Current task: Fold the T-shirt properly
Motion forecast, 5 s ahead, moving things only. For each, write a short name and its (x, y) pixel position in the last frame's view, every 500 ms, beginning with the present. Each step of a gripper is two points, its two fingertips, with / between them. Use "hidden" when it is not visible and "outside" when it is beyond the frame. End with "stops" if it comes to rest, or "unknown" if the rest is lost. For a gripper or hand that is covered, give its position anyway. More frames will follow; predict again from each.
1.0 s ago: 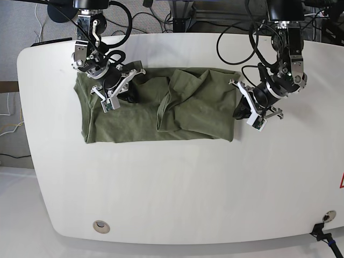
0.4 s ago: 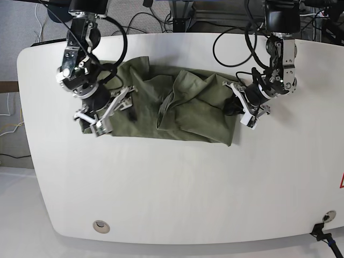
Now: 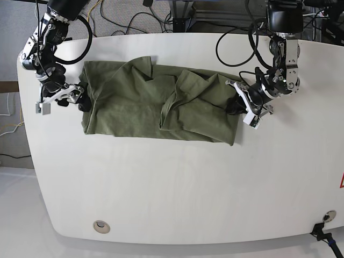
olive green T-shirt: (160, 102) (161, 102) (163, 103) (179, 106) (202, 108) (204, 107) (204, 107) (204, 107) (204, 108) (204, 108) (201, 109)
robot's left gripper: (230, 115)/(230, 115) (230, 115)/(230, 115) (230, 115)/(230, 115) (231, 115)/(231, 115) (231, 115)/(231, 115) (250, 132)/(250, 132) (288, 160)/(288, 160) (289, 152)/(289, 152) (295, 155)/(295, 155) (237, 105)/(237, 105) (232, 108)/(232, 108)
robot's right gripper: (86, 115)/(68, 110) (104, 108)/(88, 102) (115, 107)/(104, 104) (142, 117)/(140, 117) (213, 125)/(211, 126) (230, 124)/(214, 130) (182, 114)/(174, 118) (207, 95)/(207, 96) (234, 118)/(234, 119) (188, 141)/(188, 142) (172, 125)/(172, 125)

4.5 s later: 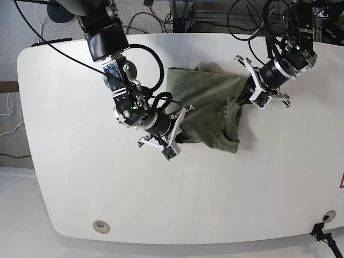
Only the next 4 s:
olive green T-shirt: (204, 108) (201, 109) (198, 110) (195, 111) (190, 113) (187, 115) stops
robot's left gripper: (237, 105)/(237, 105) (232, 108)/(232, 108) (229, 154)/(229, 154) (220, 107)/(220, 107) (220, 127)/(220, 127) (266, 132)/(266, 132) (260, 57)/(260, 57) outside outside
robot's right gripper: (188, 141)/(188, 142) (172, 125)/(172, 125) (168, 124)/(168, 124) (173, 134)/(172, 134) (159, 121)/(158, 121) (122, 125)/(121, 126) (120, 59)/(120, 59) outside outside

